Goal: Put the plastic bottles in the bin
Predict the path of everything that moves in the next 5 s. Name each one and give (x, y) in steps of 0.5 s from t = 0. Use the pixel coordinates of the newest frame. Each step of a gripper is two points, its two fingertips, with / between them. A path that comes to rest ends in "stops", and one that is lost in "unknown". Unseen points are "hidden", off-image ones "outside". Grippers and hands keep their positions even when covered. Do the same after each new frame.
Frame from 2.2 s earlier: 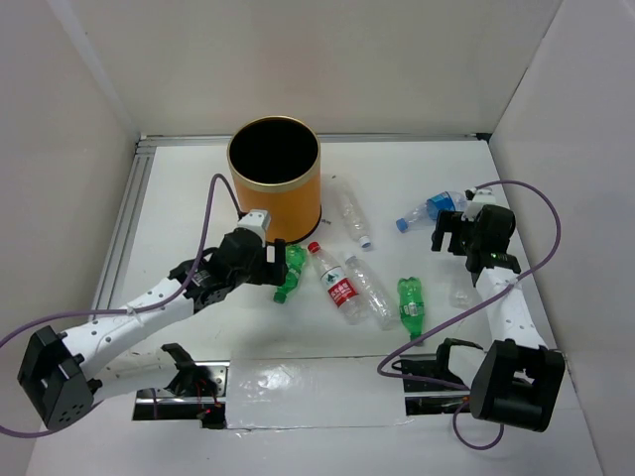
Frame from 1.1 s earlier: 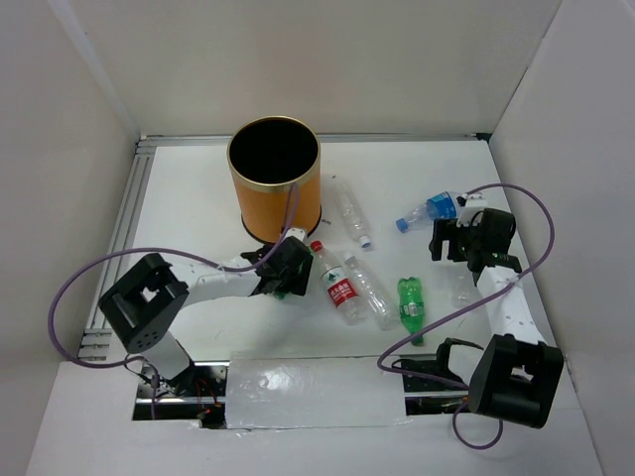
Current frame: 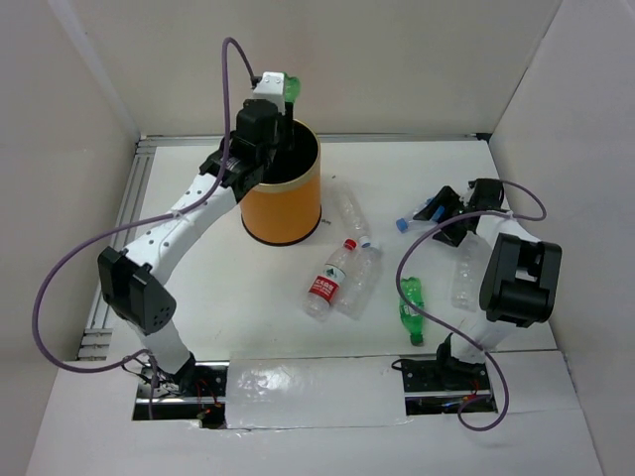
blue-label plastic bottle: (434, 210) (435, 208) (427, 179) (371, 115) (278, 124) (259, 172) (259, 172) hidden hidden (260, 172) (261, 173)
red-label plastic bottle: (328, 281) (327, 280) (326, 280) (327, 280) (330, 278) (334, 245) (310, 147) (261, 121) hidden hidden hidden
clear plastic bottle: (351, 212) (351, 212) (351, 212) (351, 212) (351, 212) (351, 212) (351, 212) (353, 210) (357, 164) (334, 133) (282, 170)
robot's left gripper: (269, 125)/(289, 127) (264, 141)/(292, 144) (291, 159)/(327, 173) (300, 281)/(325, 300) (309, 284)/(334, 301) (320, 291)/(333, 301) (286, 153)/(307, 156) (250, 151)/(285, 150) (287, 208)/(319, 222) (312, 279)/(338, 297) (348, 271)/(373, 288)
robot's right gripper: (415, 217)/(433, 236) (415, 212)/(428, 232) (421, 213)/(424, 218) (362, 124)/(367, 122) (273, 157)/(293, 139) (363, 143)/(386, 133) (370, 216)/(393, 207) (343, 223)/(364, 213) (359, 206)/(370, 201) (297, 105)/(307, 92) (280, 137)/(299, 119)

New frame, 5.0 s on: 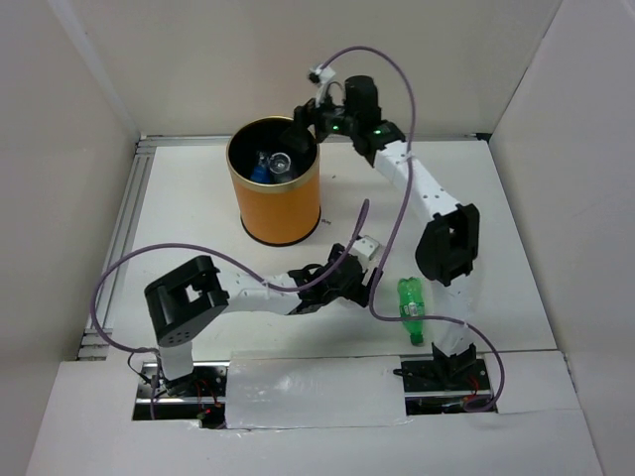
clear plastic bottle: (282, 170) (279, 171) hidden (284, 170) (294, 169) stops
clear plastic bottle: (363, 274) (351, 223) (296, 128) (260, 143) (276, 152) stops
clear plastic bottle: (465, 276) (465, 276) (465, 276) (465, 275) (465, 271) (450, 230) (366, 106) (276, 136) (263, 168) (268, 174) (268, 174)
green plastic bottle: (412, 309) (412, 309) (412, 309) (412, 309) (412, 309) (412, 309) (412, 309) (412, 309) (412, 309) (413, 309) (394, 267)
robot's left gripper: (348, 271)/(373, 288) (350, 260)/(365, 270) (259, 128)/(281, 129) (236, 149)/(272, 149) (289, 183)/(327, 195) (284, 279)/(316, 290) (293, 294)/(324, 304) (305, 297)/(334, 310) (371, 288)/(401, 301) (399, 301)/(429, 309) (385, 293)/(403, 299)
robot's right gripper: (281, 137)/(300, 119) (417, 166)/(440, 161) (451, 230)/(481, 229) (467, 243)/(503, 245) (459, 267)/(486, 268) (455, 221)/(465, 221) (341, 97)/(347, 87) (276, 133)/(286, 113) (391, 125)/(413, 113) (453, 201)/(476, 197) (455, 211)/(475, 205)

